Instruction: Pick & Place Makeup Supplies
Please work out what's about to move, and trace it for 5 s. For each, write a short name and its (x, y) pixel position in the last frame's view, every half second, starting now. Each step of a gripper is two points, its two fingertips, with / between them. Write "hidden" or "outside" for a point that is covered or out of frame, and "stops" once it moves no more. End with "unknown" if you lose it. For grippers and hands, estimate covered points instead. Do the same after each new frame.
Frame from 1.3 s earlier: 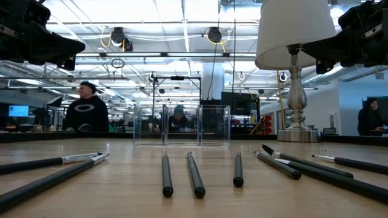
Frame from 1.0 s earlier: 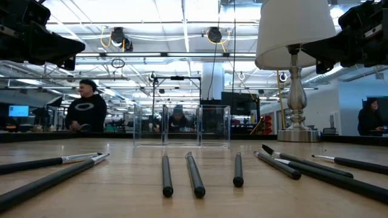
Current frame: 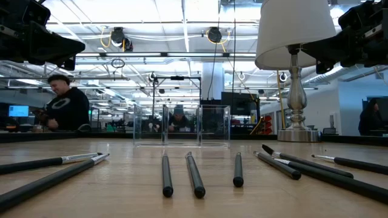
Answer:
robot's right gripper: (306, 55)/(306, 55) (306, 55)/(306, 55) (306, 55)/(306, 55) (306, 55)/(306, 55) (305, 49)/(305, 49) (305, 46)/(305, 46) (290, 53)/(290, 53) (274, 50)/(274, 50) (279, 92)/(271, 93) (280, 111)/(272, 112) (278, 109)/(269, 112)

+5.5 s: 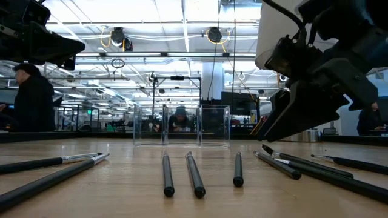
robot's right gripper: (272, 126)/(265, 127) (276, 129)/(267, 130) (277, 129)/(268, 130) (273, 127)/(265, 128) (268, 135)/(261, 135) (273, 137)/(265, 137) (274, 127)/(268, 130) (282, 132)/(277, 137) (284, 135)/(278, 140) (283, 137)/(277, 140) (283, 140)/(279, 141)

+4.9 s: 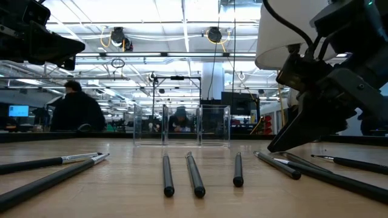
black makeup brush with broad bristles: (302, 161) (324, 157) (326, 136) (293, 48) (239, 29) (201, 54) (196, 70) (193, 85) (193, 93) (194, 100) (195, 101)
robot's right gripper: (283, 139)/(278, 141) (284, 144)/(283, 144) (275, 115)/(275, 115) (236, 13)/(236, 13) outside (187, 29)/(187, 29) (187, 46)/(187, 46) (186, 63)/(186, 63) (188, 76)/(188, 76) (190, 84)/(190, 84) (191, 83)/(193, 82)

